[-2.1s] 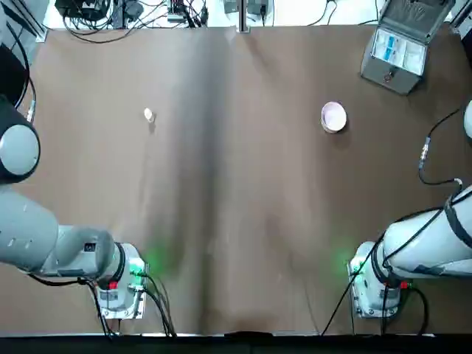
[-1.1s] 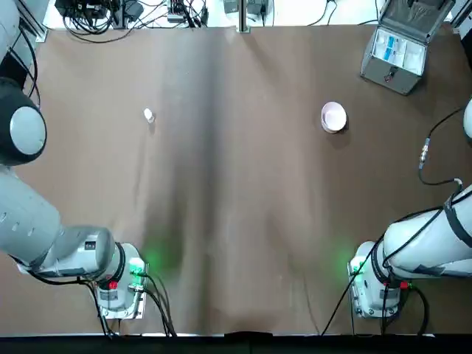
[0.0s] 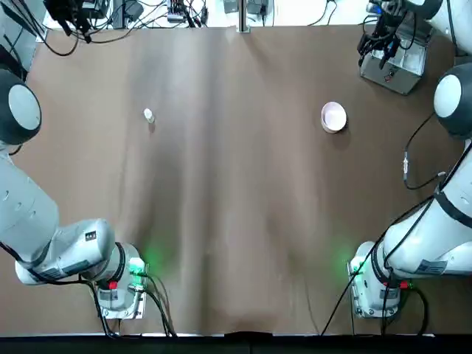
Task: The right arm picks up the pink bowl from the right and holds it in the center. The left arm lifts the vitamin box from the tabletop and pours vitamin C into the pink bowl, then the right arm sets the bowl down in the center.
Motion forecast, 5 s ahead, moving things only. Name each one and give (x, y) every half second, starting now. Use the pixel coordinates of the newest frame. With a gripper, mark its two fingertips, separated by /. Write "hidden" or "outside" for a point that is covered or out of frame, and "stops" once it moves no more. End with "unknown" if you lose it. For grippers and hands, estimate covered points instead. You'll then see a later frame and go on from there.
pink bowl: (333, 117) (333, 117) (333, 117) (333, 117) (334, 118) (335, 120) (333, 119) (322, 107) (302, 95) (280, 93) (265, 91)
left gripper: (69, 35)/(89, 42) (57, 56)/(69, 61) (66, 73)/(71, 83) (84, 74)/(84, 91) (103, 86)/(100, 105) (118, 97)/(112, 119) (132, 106)/(125, 129) (144, 107)/(136, 131) (148, 108)/(142, 133) (154, 109)/(148, 131) (155, 111)/(151, 127)
right gripper: (360, 66)/(381, 69) (350, 86)/(369, 89) (344, 104)/(362, 107) (342, 116)/(356, 119) (343, 120)/(353, 123) (345, 121)/(350, 123) (344, 120)/(346, 122) (333, 110)/(335, 111) (315, 98)/(317, 99) (292, 98)/(294, 98) (275, 98)/(277, 98)

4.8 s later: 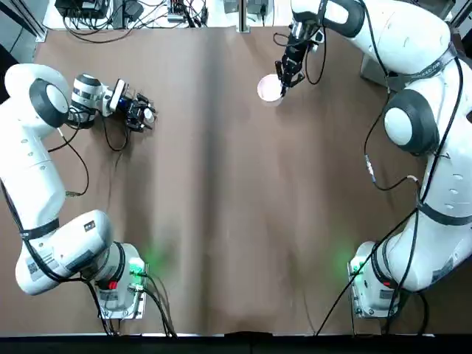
pink bowl: (271, 89) (256, 95) (244, 98) (233, 99) (227, 98) (228, 95) (229, 94) stops
small white vitamin bottle: (149, 115) (149, 116) (149, 113) (153, 100) (161, 81) (171, 65) (190, 49) (204, 47) (217, 53) (223, 59) (228, 59)
left gripper: (156, 111)/(151, 128) (155, 113)/(152, 124) (154, 110)/(152, 121) (157, 97)/(155, 107) (166, 78)/(163, 89) (176, 61)/(173, 72) (194, 46)/(191, 58) (209, 44)/(205, 55) (223, 50)/(218, 61) (229, 56)/(224, 66) (235, 57)/(229, 67)
right gripper: (282, 95)/(284, 96) (265, 101)/(267, 102) (251, 104)/(253, 105) (239, 105)/(242, 106) (234, 104)/(236, 105) (234, 100)/(236, 102) stops

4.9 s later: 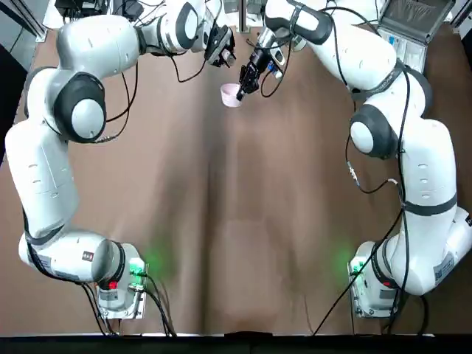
small white vitamin bottle: (228, 58) (229, 62) (229, 68) (232, 73) (233, 73) (232, 72) (232, 74) (232, 74) stops
left gripper: (235, 57)/(229, 66) (235, 61)/(229, 69) (234, 67)/(228, 74) (236, 72)/(231, 80) (237, 72)/(233, 80) (237, 70)/(232, 79) (237, 70)/(232, 81) (237, 70)/(232, 83) (239, 68)/(232, 85) (240, 67)/(232, 88) (243, 69)/(230, 93)

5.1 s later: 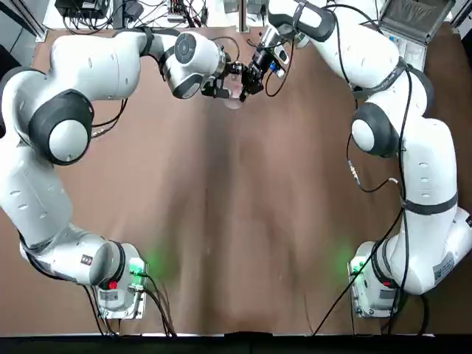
pink bowl: (234, 97) (234, 96) (234, 96) (234, 96) (234, 97) (234, 97) (234, 97) (236, 96) (242, 97) (247, 100) (247, 108)
small white vitamin bottle: (232, 79) (230, 80) (228, 82) (228, 83) (226, 79) (224, 73) (220, 69) (212, 61) (183, 55) (158, 58) (146, 73)
left gripper: (243, 70)/(229, 94) (243, 72)/(227, 97) (242, 74)/(225, 99) (241, 75)/(225, 100) (237, 72)/(225, 91) (231, 68)/(225, 80) (225, 67)/(221, 77) (216, 59)/(213, 69) (186, 52)/(184, 63) (163, 55)/(160, 66) (151, 69)/(149, 80)
right gripper: (240, 100)/(243, 102) (240, 100)/(243, 101) (241, 100)/(243, 101) (241, 100)/(243, 102) (241, 101)/(243, 102) (241, 101)/(243, 102) (241, 101)/(243, 102) (244, 100)/(246, 102) (251, 103)/(253, 104) (256, 106)/(259, 107) (256, 113)/(258, 115)

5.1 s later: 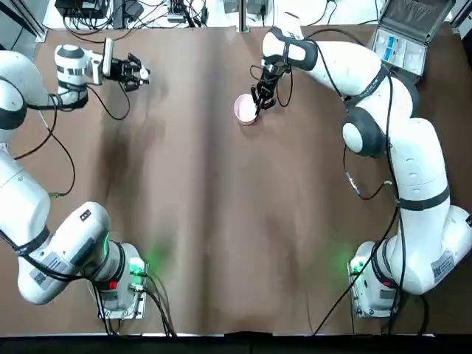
small white vitamin bottle: (145, 75) (146, 97) (144, 108) (142, 109) (142, 111) stops
left gripper: (150, 72)/(148, 82) (150, 93)/(150, 103) (148, 105)/(147, 114) (148, 105)/(146, 115) (146, 107)/(145, 118) (140, 94)/(138, 110) (133, 77)/(130, 101) (147, 55)/(139, 80) (158, 48)/(148, 71) (160, 39)/(153, 62) (157, 32)/(153, 54)
right gripper: (256, 114)/(258, 116) (256, 111)/(260, 113) (252, 95)/(266, 105) (283, 51)/(304, 60) (326, 21)/(351, 26) outside outside outside outside outside outside

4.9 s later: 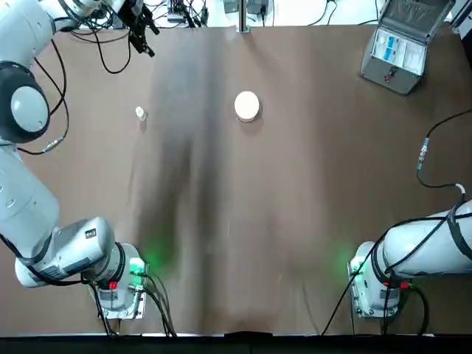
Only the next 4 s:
left gripper: (159, 33)/(153, 55) (150, 24)/(153, 44) (142, 20)/(154, 37) (133, 27)/(150, 31) outside outside outside outside outside

